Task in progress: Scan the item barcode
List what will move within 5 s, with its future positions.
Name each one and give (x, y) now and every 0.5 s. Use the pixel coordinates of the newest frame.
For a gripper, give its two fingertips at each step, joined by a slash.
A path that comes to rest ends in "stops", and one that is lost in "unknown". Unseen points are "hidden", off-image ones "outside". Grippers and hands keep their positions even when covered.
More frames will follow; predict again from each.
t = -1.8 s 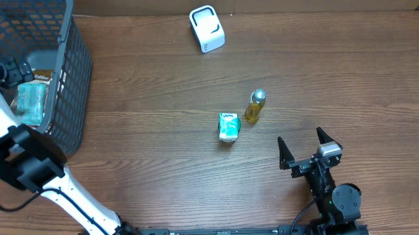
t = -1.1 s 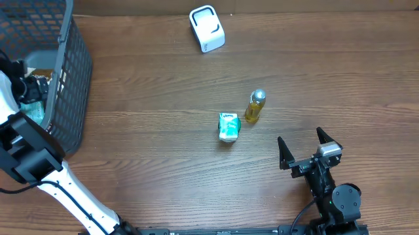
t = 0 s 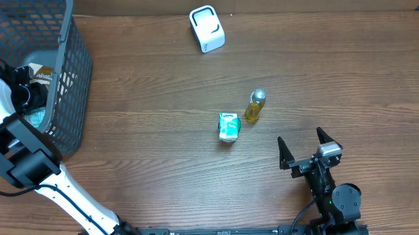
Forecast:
teal wipes packet: (32, 107) (31, 103) (11, 87) (8, 77) hidden (95, 85) (158, 104) (190, 121) (194, 127) stops
robot's left gripper: (38, 106)/(54, 101) (30, 96)/(45, 90) (8, 73)/(22, 67) outside/(8, 51) outside/(3, 48) (96, 63)/(106, 60) (165, 90)/(173, 89) (192, 113)/(199, 113) (185, 117)/(207, 116) (188, 108)/(191, 108) (189, 122)/(193, 122)

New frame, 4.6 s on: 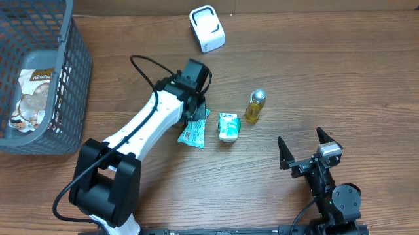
robot's left gripper: (189, 114)/(193, 114) (189, 124)/(193, 124) (186, 123)/(195, 123) (194, 114)/(202, 114) (192, 121)/(202, 121) (122, 57)/(147, 57) outside/(36, 34) outside/(22, 67) (29, 104)/(62, 95) (41, 110)/(59, 105) (40, 97)/(40, 97)

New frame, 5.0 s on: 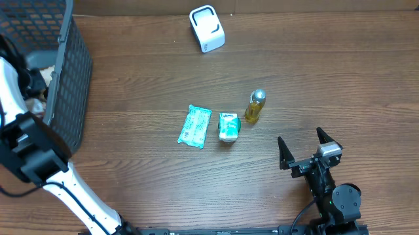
beige and brown snack pouch: (36, 93) (37, 93) (37, 93) (38, 92) (38, 92) (38, 89) (24, 62) (32, 39) (117, 69) (170, 114) (169, 113)
robot's left gripper: (37, 94)/(37, 94) outside outside/(22, 53) (35, 101)/(63, 89) (42, 105)/(66, 95) (52, 97)/(53, 97) (18, 57)/(18, 57) (29, 36)/(29, 36) (131, 74)/(131, 74) (172, 110)/(172, 110) (171, 121)/(171, 121)

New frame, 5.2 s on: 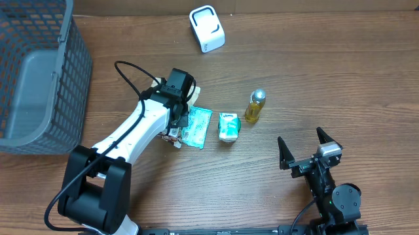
robot's left gripper: (170, 119)/(170, 119) (166, 128)/(166, 128) (165, 96)/(165, 96) (135, 73)/(138, 73) (121, 80)/(156, 72) stops

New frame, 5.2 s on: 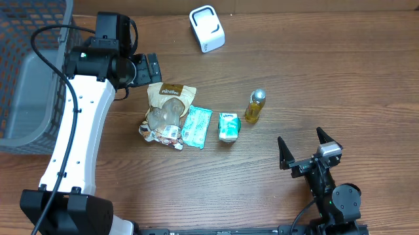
robot's right gripper: (282, 138)/(316, 129) (282, 138)/(316, 129) (282, 138)/(316, 129) (282, 138)/(316, 129) (282, 138)/(316, 129) (283, 137)/(317, 128) (288, 140)/(323, 129) (300, 127)/(341, 117) (276, 94)/(313, 91) (257, 90)/(288, 94) (245, 93)/(276, 96)

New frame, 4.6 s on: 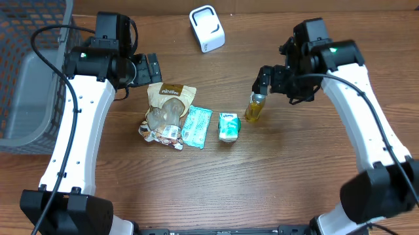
yellow bottle with silver cap: (255, 106) (255, 106) (255, 106) (258, 108) (265, 109) (272, 110) (272, 110) (272, 110) (272, 110) hidden (272, 110)
robot's right gripper: (255, 90)/(286, 94) (243, 94)/(275, 97) (249, 98)/(273, 101) (254, 100)/(267, 102) (268, 103)/(280, 105) (266, 100)/(289, 103) (263, 94)/(295, 97) (256, 91)/(283, 94) (218, 107)/(251, 107) (216, 121)/(247, 120) (223, 127)/(245, 126)

